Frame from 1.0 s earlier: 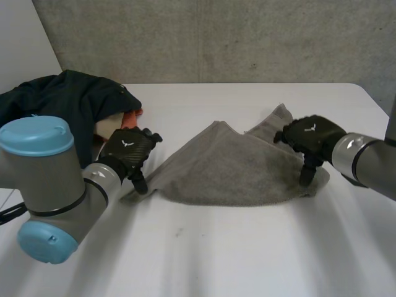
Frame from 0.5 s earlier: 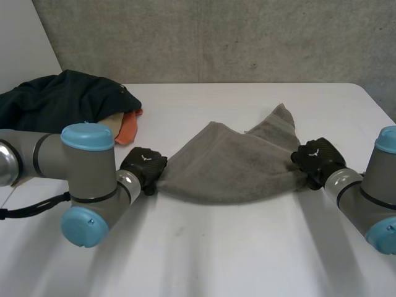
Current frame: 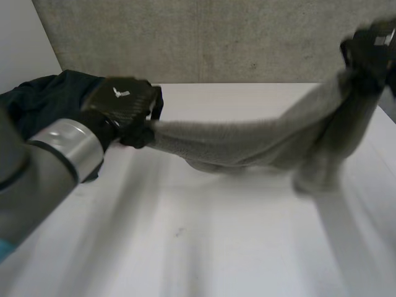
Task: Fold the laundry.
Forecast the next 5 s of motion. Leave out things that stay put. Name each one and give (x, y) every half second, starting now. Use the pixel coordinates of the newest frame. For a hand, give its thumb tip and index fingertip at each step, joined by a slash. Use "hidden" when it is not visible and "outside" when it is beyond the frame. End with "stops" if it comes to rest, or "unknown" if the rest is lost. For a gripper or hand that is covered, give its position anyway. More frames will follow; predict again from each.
gray towel: (274, 136) (229, 184) (222, 158) (210, 163) (221, 88) (219, 77) (224, 135) (226, 149) (231, 141) (236, 130) (239, 144)
left black robot hand: (150, 134)/(155, 121) (150, 155)/(155, 135) (152, 93)/(155, 68) (120, 99)/(121, 74) outside (131, 105)/(132, 88) (129, 160)/(136, 138) (122, 188)/(136, 159) (117, 158)/(130, 134) (113, 116)/(124, 99) (107, 144)/(121, 126)
right black robot hand: (359, 90)/(348, 67) (246, 131)/(226, 79) (264, 225)/(246, 170) (306, 173)/(297, 147) outside (311, 106)/(301, 92) (319, 164)/(312, 139) (319, 175)/(313, 160) (330, 149)/(324, 136) (344, 117)/(337, 104) (362, 136)/(352, 124)

